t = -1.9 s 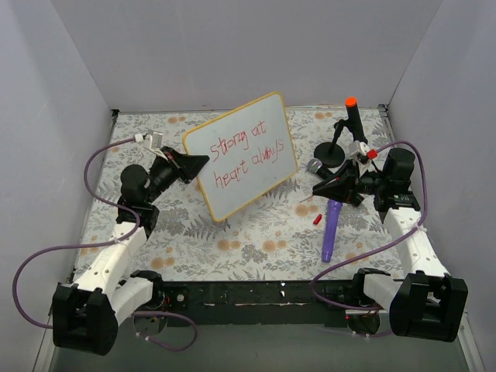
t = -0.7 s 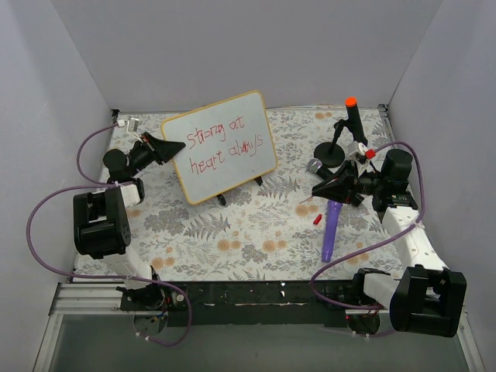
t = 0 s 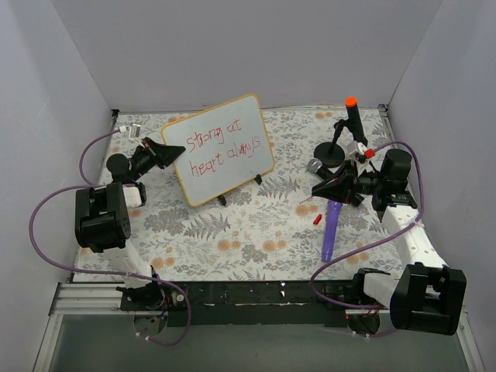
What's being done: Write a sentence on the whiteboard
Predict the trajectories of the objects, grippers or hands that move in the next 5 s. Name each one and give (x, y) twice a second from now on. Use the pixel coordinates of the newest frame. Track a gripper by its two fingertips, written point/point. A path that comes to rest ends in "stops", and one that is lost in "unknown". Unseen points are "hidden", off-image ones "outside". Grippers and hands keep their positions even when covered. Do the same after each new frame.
white marker pen: (316, 195) (316, 195) (316, 195) (316, 195) (316, 195) (316, 195) (316, 195) (320, 191) (340, 180) (346, 176) (347, 176)
robot's left gripper: (183, 146)/(184, 147) (183, 150)/(184, 150) (181, 159)/(185, 160) (175, 155)/(186, 160) (164, 150)/(182, 155) (158, 152)/(177, 153) (133, 149)/(149, 139) (182, 159)/(197, 157) (260, 205)/(279, 208) (298, 217)/(307, 221) (307, 215)/(316, 219)
robot's right gripper: (312, 190)/(312, 189) (312, 190)/(312, 189) (312, 190)/(312, 189) (312, 190)/(312, 189) (312, 190)/(312, 189) (312, 190)/(312, 189) (312, 190)/(312, 189) (314, 189)/(314, 187) (337, 175)/(337, 174) (342, 172)/(343, 171) (343, 172)/(344, 171)

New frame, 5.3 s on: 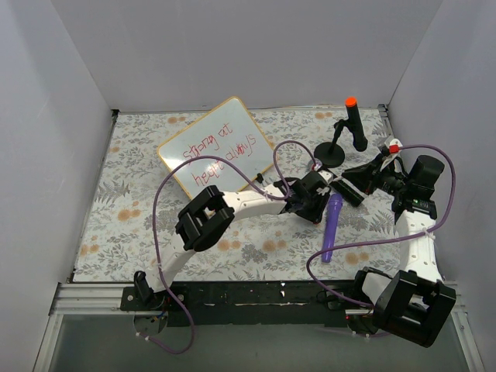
white marker pen: (347, 176) (347, 176) (347, 176) (346, 177) (331, 186) (310, 199) (297, 209) (294, 213) (293, 214) stops
red marker cap: (317, 219) hidden hidden hidden hidden (275, 225) (272, 226) (274, 228) stops
robot's left gripper: (311, 216)/(320, 220) (309, 215)/(314, 218) (297, 217)/(301, 219) (286, 217)/(289, 219) (275, 222)/(278, 224) (271, 228)/(273, 231) (271, 225)/(273, 228) (273, 227)/(276, 230) (274, 228)/(276, 231) stops
robot's right gripper: (343, 172)/(344, 171) (343, 172)/(345, 171) (343, 172)/(345, 171) (343, 172)/(344, 171) (327, 180)/(328, 179) (305, 194)/(306, 193) (293, 204)/(293, 203) (291, 207)/(291, 206) (289, 209)/(288, 208) stops

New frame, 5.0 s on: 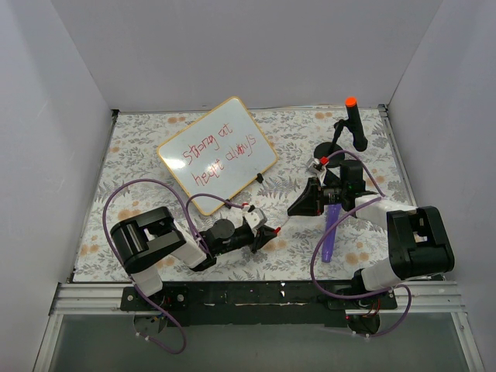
white marker pen: (291, 216) (291, 216) (291, 216) (291, 215) (290, 216) (289, 216) (287, 213) (282, 210) (277, 207) (275, 210) (274, 212)
red marker cap: (277, 230) (277, 230) (277, 230) (277, 230) (277, 230) (277, 230) (278, 226) (273, 223) (269, 220) (268, 224) (268, 226)
robot's left gripper: (275, 231)/(277, 234) (275, 231)/(277, 234) (276, 231)/(278, 234) (276, 231)/(278, 234) (276, 231)/(278, 234) (276, 230)/(278, 233) (277, 225)/(279, 228) (274, 219)/(277, 222) (270, 218)/(273, 221) (271, 218)/(273, 220) (269, 220)/(273, 225)
robot's right gripper: (287, 212)/(287, 211) (287, 212)/(286, 211) (288, 210)/(288, 209) (289, 209)/(289, 208) (287, 211)/(286, 210) (285, 214)/(284, 213) (282, 213)/(282, 212) (276, 210)/(276, 209) (269, 211)/(269, 210) (267, 211)/(267, 210) (266, 219)/(266, 218)

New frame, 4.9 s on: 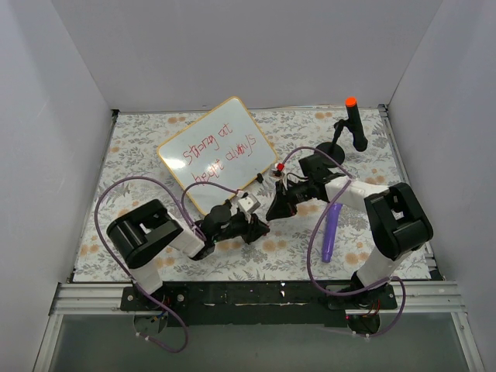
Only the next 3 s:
white marker pen: (273, 213) (284, 208) (295, 203) (306, 198) (301, 218) (301, 224) (302, 226)
red marker cap: (267, 227) (277, 221) (288, 215) (299, 209) (287, 225) (287, 230) (288, 232)
robot's left gripper: (268, 225)/(270, 228) (260, 202)/(269, 219) (233, 194)/(252, 207) (218, 198)/(239, 206) (204, 200)/(225, 207) (194, 183)/(221, 187) (176, 144)/(204, 140)
robot's right gripper: (265, 218)/(265, 217) (273, 217)/(273, 216) (283, 209)/(283, 208) (298, 200)/(299, 199) (301, 206)/(307, 199) (326, 187)/(339, 174) (365, 154)/(396, 148)

